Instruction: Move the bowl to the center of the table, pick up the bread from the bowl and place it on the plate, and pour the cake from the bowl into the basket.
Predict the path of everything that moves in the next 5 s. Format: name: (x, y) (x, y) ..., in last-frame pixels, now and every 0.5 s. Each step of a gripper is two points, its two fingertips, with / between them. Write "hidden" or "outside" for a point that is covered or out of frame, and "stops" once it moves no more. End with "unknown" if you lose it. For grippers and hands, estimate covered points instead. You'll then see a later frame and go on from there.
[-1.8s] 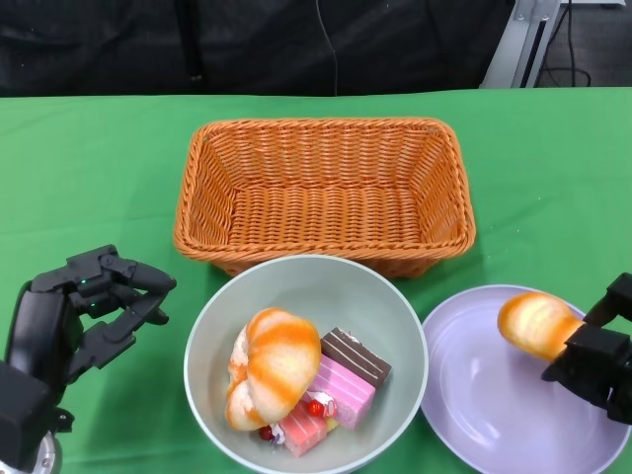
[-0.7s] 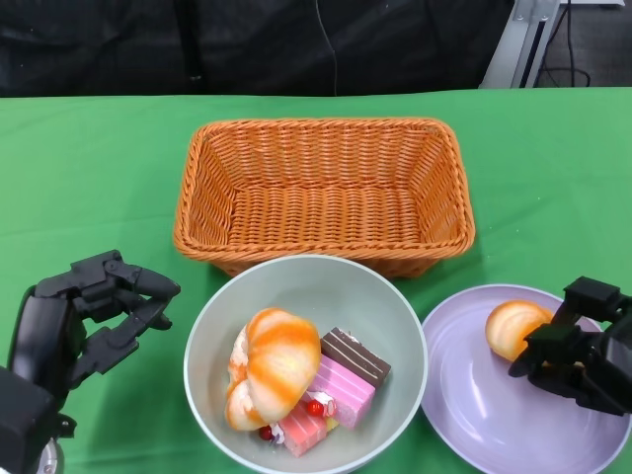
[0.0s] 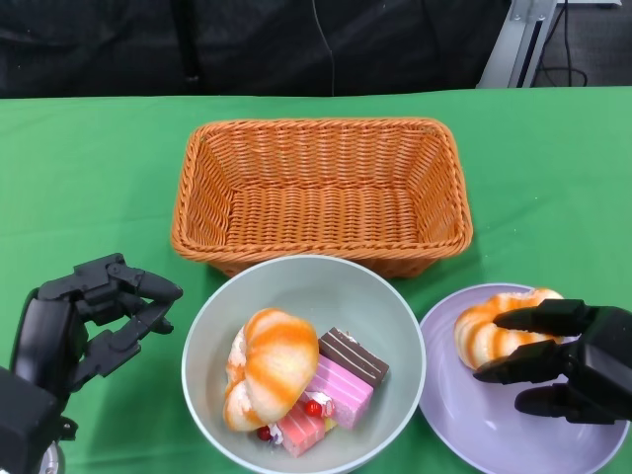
ring-shaped bread: (512, 330) (517, 339) (529, 369) (536, 385) stops
left gripper: (170, 302)/(182, 292) (170, 302)/(182, 292) (170, 303)/(182, 293) (170, 305)/(182, 295) (170, 305)/(182, 295) (170, 303)/(182, 293) (169, 301)/(182, 291) (175, 299)/(187, 289) (182, 298)/(195, 288) stops
right gripper: (515, 402)/(474, 374) (509, 401)/(472, 363) (499, 387)/(469, 342) (489, 371)/(462, 322) (474, 366)/(445, 311) (457, 366)/(424, 304) (439, 367)/(402, 298) (410, 372)/(368, 305) (378, 377)/(331, 316) (357, 401)/(304, 347) (356, 403)/(304, 353)

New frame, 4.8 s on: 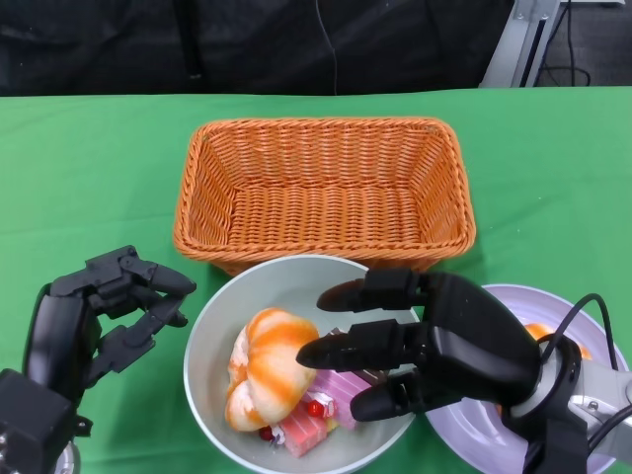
left gripper: (183, 297)/(196, 287) (183, 290)/(196, 279) (182, 290)/(194, 279) (181, 290)/(192, 279) (180, 286)/(191, 276) (174, 277)/(185, 266) (169, 268)/(180, 257) (164, 262)/(174, 251) (163, 258)/(174, 247) (162, 254)/(172, 244) (160, 253)/(170, 242)
right gripper: (352, 408)/(297, 357) (362, 396)/(315, 346) (342, 392)/(292, 343) (322, 389)/(269, 339) (307, 387)/(252, 339) (314, 392)/(254, 340) (321, 397)/(257, 341) (318, 395)/(252, 335) (310, 391)/(246, 329) (304, 387)/(241, 325) (300, 385)/(239, 323)

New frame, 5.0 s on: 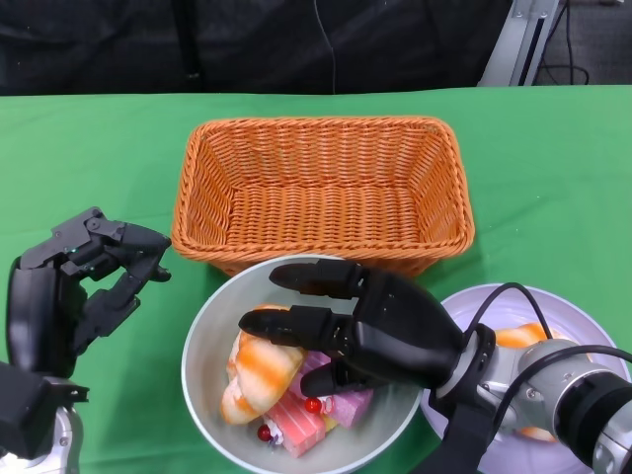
cream-filled croissant: (263, 363) (265, 368) (266, 369) (265, 369) (264, 370) (260, 371) (259, 368) (259, 364) (258, 341) (273, 308) (322, 291)
pale green bowl: (305, 365) (305, 365) (305, 365) (304, 365) (299, 365) (292, 364) stops
left gripper: (160, 253)/(170, 242) (158, 251)/(169, 240) (159, 251)/(170, 239) (157, 250)/(168, 238) (156, 250)/(167, 238) (158, 249)/(169, 238) (158, 250)/(169, 239) (158, 251)/(169, 240) (156, 251)/(167, 240) (150, 250)/(161, 239) (143, 251)/(154, 239)
right gripper: (300, 385)/(239, 323) (299, 390)/(237, 325) (297, 396)/(234, 332) (294, 396)/(232, 336) (289, 394)/(229, 341) (280, 391)/(229, 348) (279, 392)/(239, 355) (277, 390)/(246, 358) (277, 367)/(243, 329) (294, 337)/(264, 294) (346, 322)/(315, 273)

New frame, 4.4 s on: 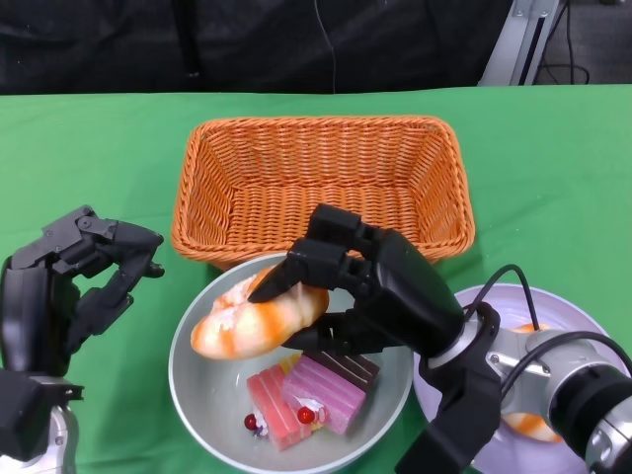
ring-shaped bread: (536, 382) (536, 382) (536, 382) (536, 382) (536, 382) (536, 382) (535, 381) (535, 378) (536, 373) (537, 368) (537, 367)
cream-filled croissant: (260, 313) (309, 295) (358, 278) (422, 259) (503, 257) (525, 290) (517, 325) (504, 328) (496, 326) (492, 324) (490, 322)
left gripper: (152, 250)/(163, 239) (145, 251)/(156, 239) (138, 252)/(149, 240) (131, 255)/(142, 242) (123, 259)/(133, 247) (122, 259)/(132, 247) (133, 265)/(143, 254) (138, 271)/(149, 260) (140, 268)/(150, 257) (144, 262)/(154, 251) (145, 258)/(156, 247)
right gripper: (280, 342)/(250, 299) (332, 326)/(302, 278) (384, 310)/(354, 258) (449, 295)/(422, 237) (523, 294)/(506, 235) (541, 323)/(519, 269) (534, 358)/(506, 310) (519, 364)/(492, 317) (509, 359)/(481, 315) (504, 350)/(473, 305) (500, 350)/(468, 298)

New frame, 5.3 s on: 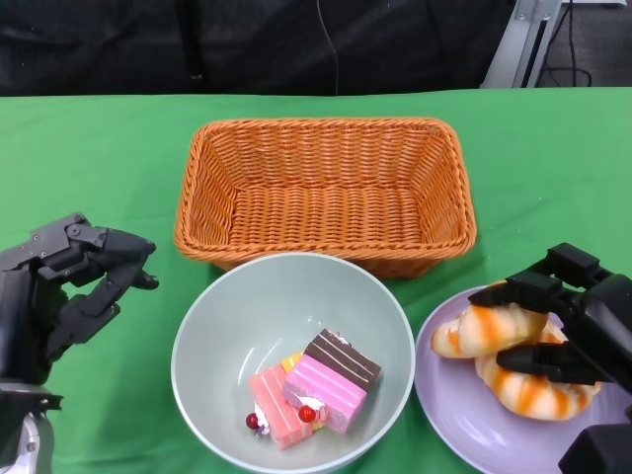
ring-shaped bread: (537, 368) (533, 367) (539, 382) stops
cream-filled croissant: (490, 322) (483, 327) (485, 340) (489, 334) stops
left gripper: (144, 258)/(155, 247) (133, 254)/(144, 241) (133, 254)/(144, 241) (138, 257)/(149, 246) (137, 257)/(148, 246) (138, 257)/(151, 244) (162, 265)/(167, 215) (184, 312)/(185, 231) (167, 327)/(159, 213) (157, 367)/(173, 258) (161, 397)/(199, 305)
right gripper: (497, 357)/(469, 298) (496, 378)/(460, 293) (512, 394)/(473, 288) (518, 379)/(485, 263) (528, 315)/(525, 199) (537, 261)/(524, 220) (531, 257)/(520, 215) (536, 250)/(515, 225) (547, 246)/(521, 222) (541, 248)/(517, 223) (539, 248)/(517, 223)

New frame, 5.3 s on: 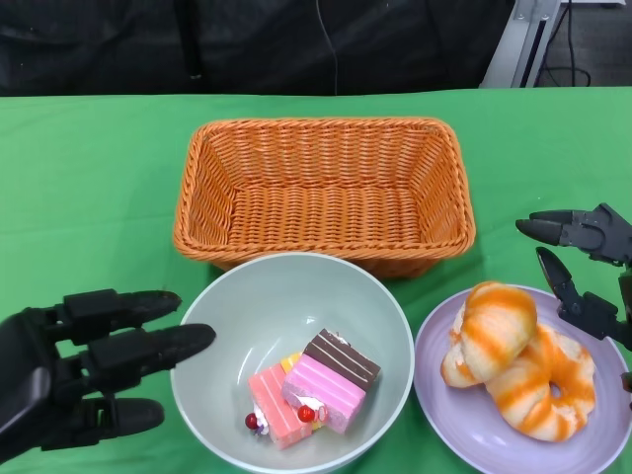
left gripper: (163, 415)/(214, 334) (185, 425)/(248, 361) (177, 446)/(249, 397) (178, 445)/(251, 399) (187, 452)/(262, 408) (197, 459)/(273, 418) (202, 464)/(275, 429) (205, 468)/(268, 442) (209, 469)/(264, 450) (219, 468)/(268, 448) (228, 466)/(271, 445)
right gripper: (538, 248)/(516, 223) (540, 244)/(520, 220) (537, 239)/(517, 216) (542, 239)/(523, 215) (545, 238)/(526, 214) (548, 237)/(528, 214) (549, 236)/(529, 214) (548, 237)/(530, 215) (548, 239)/(531, 216) stops

